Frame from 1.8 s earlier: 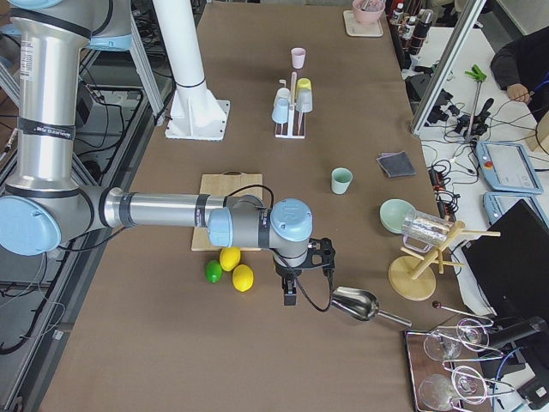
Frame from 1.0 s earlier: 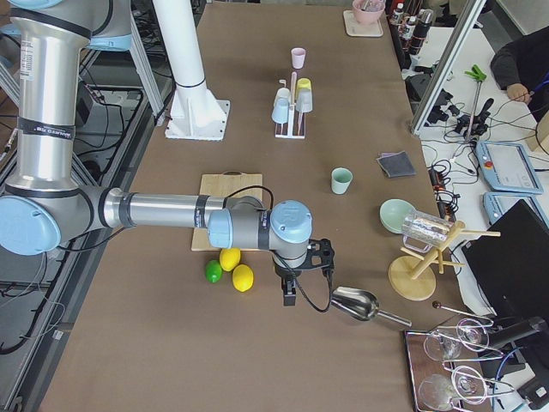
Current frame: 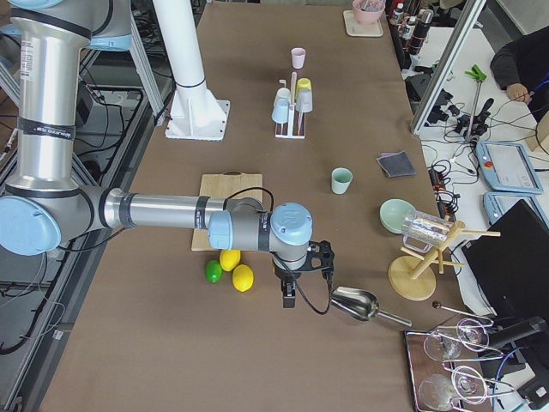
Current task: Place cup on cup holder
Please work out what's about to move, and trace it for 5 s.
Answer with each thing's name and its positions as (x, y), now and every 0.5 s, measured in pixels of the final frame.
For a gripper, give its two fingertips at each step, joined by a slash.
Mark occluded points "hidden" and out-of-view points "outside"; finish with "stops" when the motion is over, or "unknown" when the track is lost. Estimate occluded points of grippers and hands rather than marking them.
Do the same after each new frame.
robot's left gripper: outside outside outside outside outside outside (331, 4)/(321, 10) (331, 11)/(322, 18) (333, 15)/(323, 21) (333, 17)/(323, 23) (336, 20)/(325, 26)
robot's right gripper: (286, 270)/(288, 301) (286, 270)/(288, 301) (286, 270)/(288, 301) (286, 270)/(288, 301) (286, 270)/(288, 301) (287, 269)/(289, 299) (298, 236)/(304, 263) (303, 177)/(310, 199) (315, 152)/(323, 171) (344, 153)/(353, 170) (356, 164)/(366, 181)

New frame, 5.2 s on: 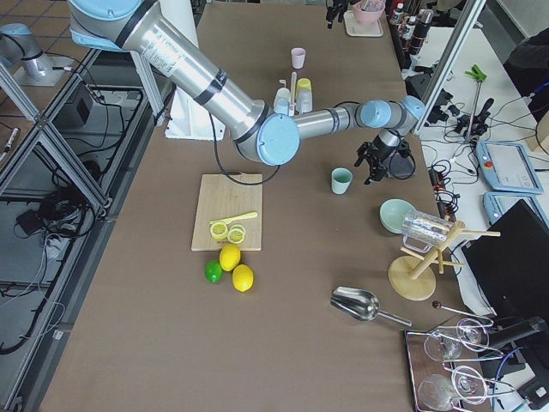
mint green cup: (341, 180) (341, 180) (341, 180) (341, 180) (341, 180) (341, 180) (345, 179) (351, 177) (355, 168) (356, 151) (357, 134)
pink cup: (298, 58) (298, 58) (298, 58) (298, 58) (298, 58) (298, 58) (298, 58) (298, 58) (298, 56) (299, 50) (300, 45)
robot's left gripper: (337, 22)/(328, 28) (332, 19)/(324, 26) (316, 18)/(311, 27) (303, 28)/(296, 37) (300, 40)/(290, 46) (305, 48)/(294, 53) (305, 51)/(294, 56) (303, 54)/(292, 59) (300, 55)/(291, 59) (302, 50)/(293, 55) (302, 42)/(294, 47)
robot's right gripper: (356, 167)/(365, 183) (348, 170)/(358, 186) (345, 175)/(355, 190) (340, 174)/(350, 189) (338, 177)/(349, 192) (335, 176)/(345, 191) (333, 178)/(345, 193) (336, 182)/(346, 193) (353, 161)/(364, 173) (356, 141)/(368, 153) (354, 130)/(367, 139)

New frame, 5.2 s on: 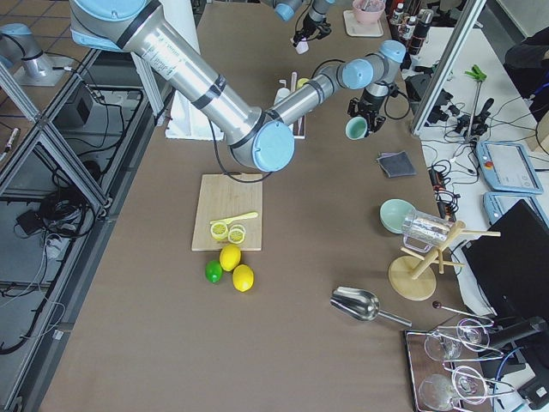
mint green cup: (357, 129) hidden hidden hidden (317, 80) (316, 83) (313, 88) (311, 92) (311, 93) (309, 96) (306, 98)
pink cup: (300, 44) (298, 41) (296, 39) (296, 36) (285, 49) (282, 56) (283, 58) (285, 61) (288, 65) (287, 70) (285, 75)
robot's left gripper: (301, 42)/(292, 46) (301, 42)/(291, 45) (301, 38)/(291, 40) (299, 40)/(288, 42) (291, 49)/(280, 53) (282, 57)/(273, 62) (283, 61)/(273, 67) (289, 60)/(280, 67) (293, 64)/(285, 71) (294, 67)/(286, 74) (294, 71)/(286, 78)
robot's right gripper: (351, 124)/(363, 134) (347, 104)/(359, 113) (343, 78)/(357, 88) (325, 77)/(338, 86) (314, 70)/(326, 80) (308, 79)/(320, 89) (304, 82)/(316, 92) (306, 87)/(318, 97) stops

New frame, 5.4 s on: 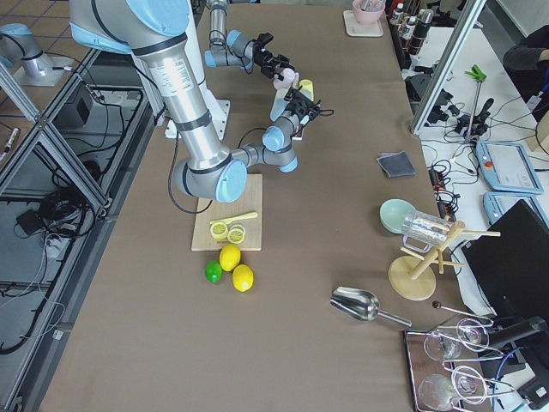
robot's left gripper: (293, 71)/(284, 80) (294, 70)/(283, 79) (305, 54)/(293, 63) (325, 37)/(316, 45) (320, 7)/(319, 16) outside/(311, 2) outside outside stops
robot's right gripper: (303, 87)/(319, 100) (323, 82)/(340, 95) (353, 88)/(369, 102) (366, 106)/(380, 121) (347, 121)/(356, 139) (327, 155)/(331, 175) (300, 201)/(304, 226) (284, 250)/(286, 279) (283, 259)/(284, 289) (289, 256)/(289, 286) (301, 252)/(300, 282)

